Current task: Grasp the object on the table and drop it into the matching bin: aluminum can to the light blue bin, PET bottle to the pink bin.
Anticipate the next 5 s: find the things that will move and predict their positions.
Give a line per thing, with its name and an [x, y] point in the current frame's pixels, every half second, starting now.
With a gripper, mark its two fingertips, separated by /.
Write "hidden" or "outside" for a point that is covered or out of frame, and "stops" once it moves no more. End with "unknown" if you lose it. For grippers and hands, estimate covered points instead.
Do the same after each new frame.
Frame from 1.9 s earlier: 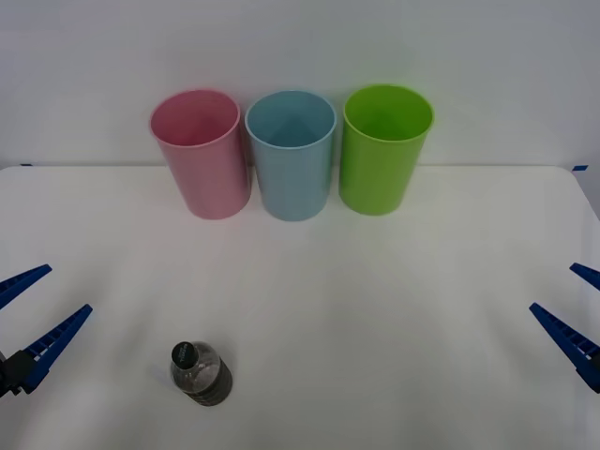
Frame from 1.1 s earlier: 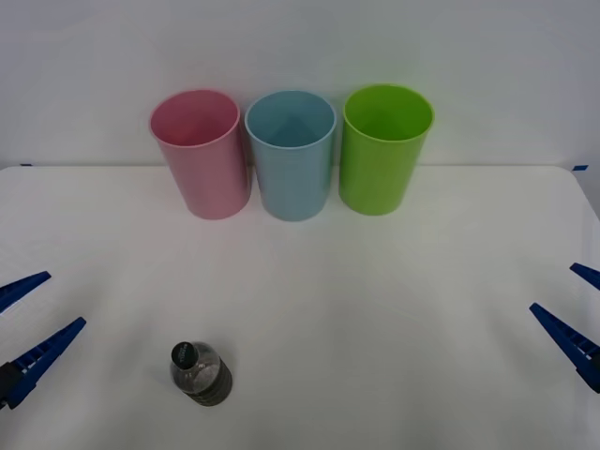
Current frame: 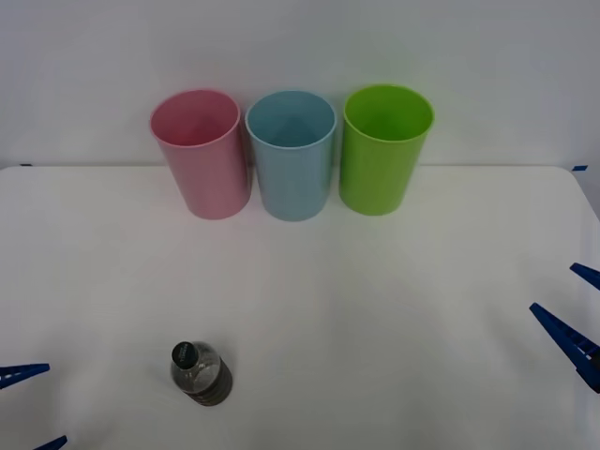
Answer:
PET bottle with black cap: [202, 374] [202, 374] [202, 374] [202, 374] [202, 374] [202, 374] [202, 374] [191, 369] [169, 358] [146, 347] [115, 295]
robot's left gripper: [62, 438]/[46, 371] [90, 439]/[73, 375] [136, 427]/[114, 366] [163, 420]/[140, 360] [191, 413]/[167, 353] [221, 404]/[195, 346] [237, 396]/[210, 339] [229, 378]/[217, 353] [215, 365]/[208, 351] [178, 345]/[171, 332] [124, 303]/[114, 293]

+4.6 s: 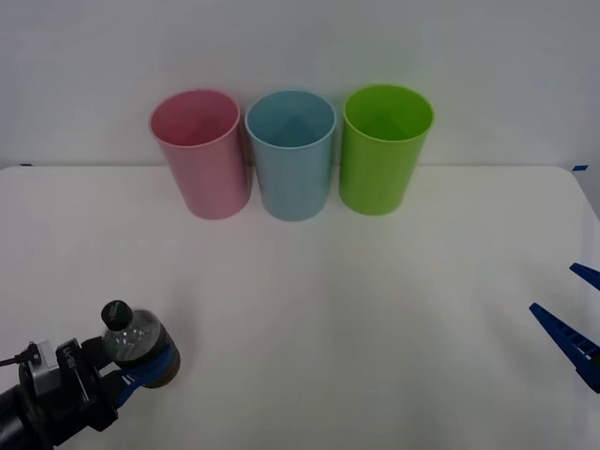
PET bottle with black cap: [142, 345] [108, 283] [75, 220] [76, 145] [102, 99] [136, 72] [167, 54] [180, 45] [200, 128] [209, 151] [204, 167]
robot's left gripper: [169, 340]/[162, 327] [110, 290]/[100, 282] [98, 210]/[87, 205] [104, 132]/[92, 128] [131, 87]/[117, 84] [161, 68]/[147, 64] [188, 51]/[174, 47] [201, 41]/[187, 37] [218, 44]/[168, 32] [213, 58]/[161, 45] [180, 98]/[130, 84]

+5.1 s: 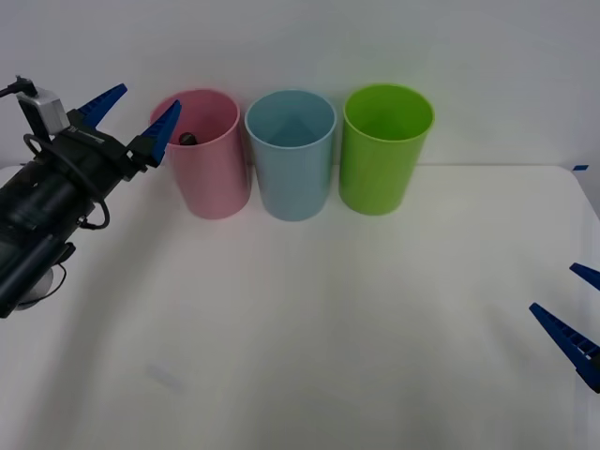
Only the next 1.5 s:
robot's left gripper: [174, 107]/[124, 91] [123, 192]/[75, 165] [80, 283]/[37, 246] [49, 353]/[8, 307]

